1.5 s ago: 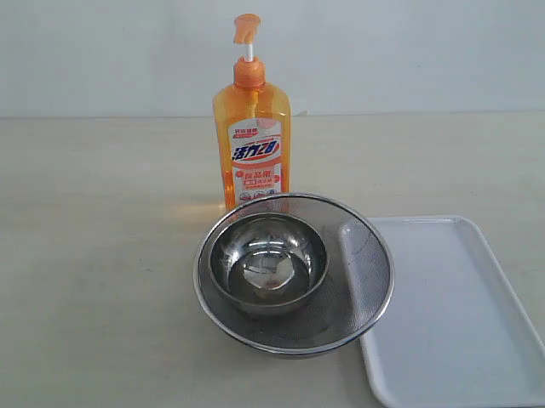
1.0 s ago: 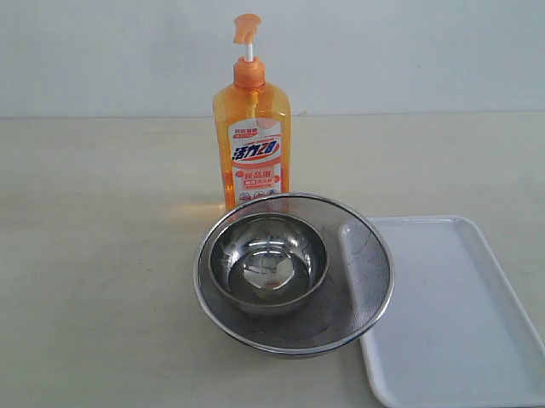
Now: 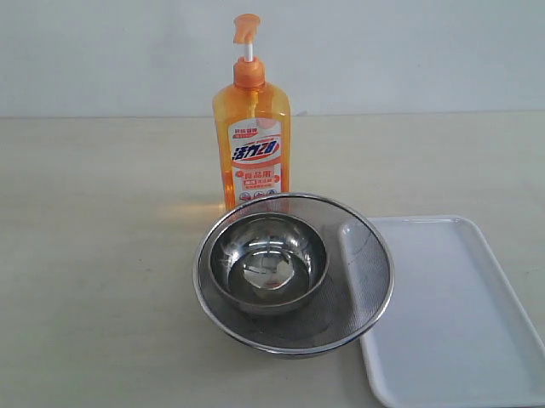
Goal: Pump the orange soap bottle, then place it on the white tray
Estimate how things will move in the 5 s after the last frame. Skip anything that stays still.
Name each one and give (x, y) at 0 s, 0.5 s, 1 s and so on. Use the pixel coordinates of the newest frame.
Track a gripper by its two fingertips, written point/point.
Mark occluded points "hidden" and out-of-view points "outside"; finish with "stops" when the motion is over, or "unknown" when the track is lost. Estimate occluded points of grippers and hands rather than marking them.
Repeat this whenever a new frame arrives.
robot's left gripper: outside outside outside (131, 133)/(135, 135) (158, 158)/(159, 160) (179, 143)/(179, 145) (182, 149)/(183, 151) (177, 137)/(188, 165) (185, 119)/(206, 149) (184, 110)/(208, 142) (206, 117)/(236, 157)

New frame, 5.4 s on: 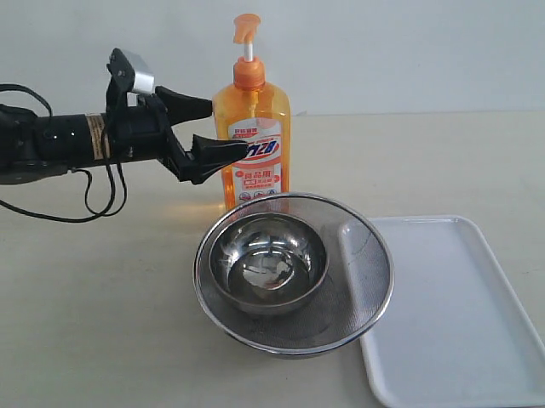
orange soap pump bottle: (252, 141) (252, 141) (254, 141) (250, 136) (223, 127) (166, 157) (109, 187) (96, 186) (88, 200) (129, 208) (133, 209)
robot's left gripper: (215, 109)/(247, 148) (253, 118)/(283, 159) (261, 121)/(289, 160) (253, 117)/(277, 139) (218, 108)/(248, 121) (130, 117)/(173, 121) (89, 165)/(143, 174) (65, 160)/(131, 185) (50, 172)/(119, 195) (105, 185)/(167, 209) (102, 188)/(163, 212)

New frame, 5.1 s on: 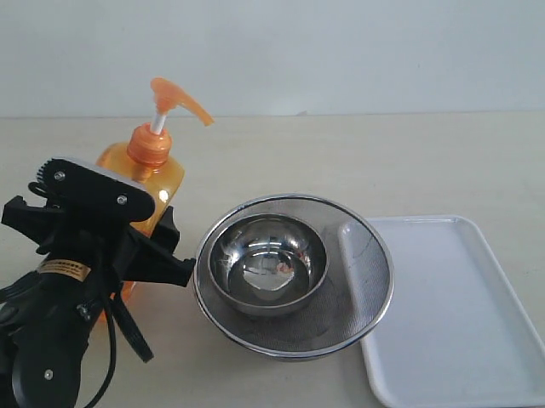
orange soap pump bottle: (132, 209) (145, 205) (147, 203) (149, 208) (163, 196) (159, 194) (157, 193) (160, 193) stops
robot's left gripper: (102, 188)/(163, 212) (121, 180)/(180, 208) (120, 181)/(180, 208) (123, 189)/(182, 215) (137, 176)/(194, 201) (131, 174)/(188, 198) (132, 174)/(189, 198) (136, 174)/(192, 199) stops
robot's right gripper: outside outside outside outside outside outside outside (178, 58)/(178, 58) (180, 68)/(180, 68) (189, 64)/(189, 64) (186, 72)/(186, 72)

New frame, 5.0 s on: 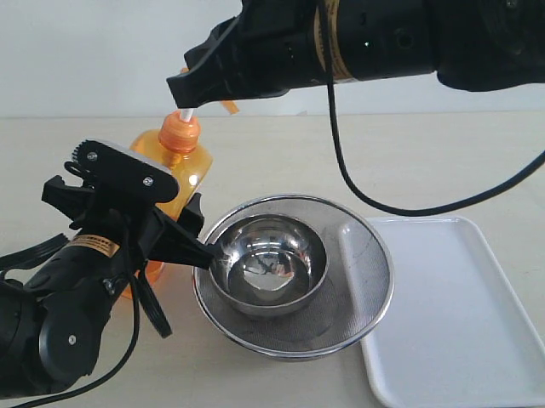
orange soap pump bottle: (163, 194) (155, 193) (155, 193) (156, 193) (161, 193) (160, 194) (158, 195) (155, 195) (150, 195) (152, 196) (159, 194)
robot's left gripper: (138, 174)/(194, 199) (131, 174)/(188, 198) (131, 174)/(188, 198) (132, 174)/(188, 198) (136, 173)/(192, 198) (136, 173)/(192, 199) (135, 174)/(191, 199) (130, 174)/(186, 198) (125, 174)/(181, 199) (125, 174)/(181, 200) (136, 173)/(192, 198)
robot's right gripper: (186, 72)/(186, 72) (181, 85)/(181, 85) (180, 86)/(180, 86) (184, 77)/(184, 77) (174, 30)/(174, 30) (198, 85)/(198, 85) (198, 93)/(198, 93) (192, 106)/(192, 106) (190, 111)/(190, 111) (191, 100)/(191, 100) outside

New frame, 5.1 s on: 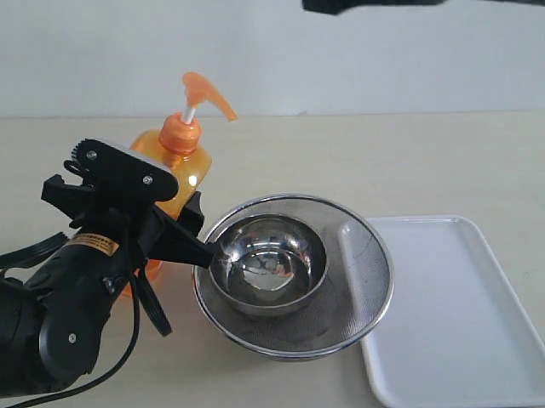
orange soap pump bottle: (161, 194) (127, 149) (183, 68) (340, 79) (488, 164) (486, 225) (487, 226) (489, 228) stops
robot's left gripper: (136, 174)/(192, 198) (132, 169)/(188, 194) outside outside/(463, 5) (485, 125)/outside (482, 190)/(542, 232) (481, 194)/(542, 234) (474, 172)/outside (490, 130)/outside (488, 121)/outside (524, 179)/(530, 185)
robot's right gripper: outside (438, 141)/(438, 141) (528, 149)/(528, 149) outside outside stops

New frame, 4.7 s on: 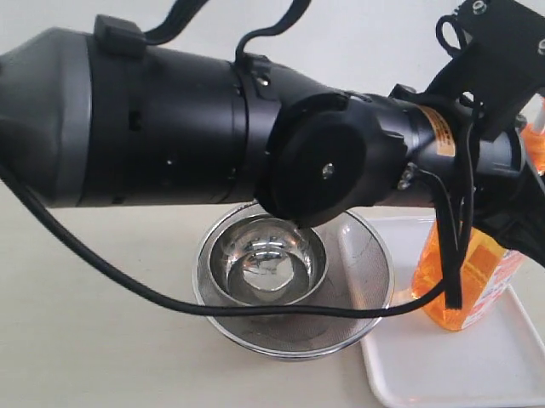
orange soap pump bottle: (488, 231) (488, 231) (488, 231) (487, 230) (487, 229) (486, 228) (486, 225) (488, 226) (490, 227) (490, 222) (489, 218)
robot's left gripper: (505, 149)/outside (500, 173)/(505, 178) (394, 146)/(397, 149) (390, 178)/(393, 181) (438, 180)/(441, 183) (438, 180)/(441, 183) (442, 189)/(446, 192) (436, 193)/(439, 196) (456, 204)/(459, 208) (493, 252)/(496, 256) (471, 237)/(474, 241)
robot's right gripper: outside outside outside outside outside (543, 223)/(543, 223) outside outside outside outside outside

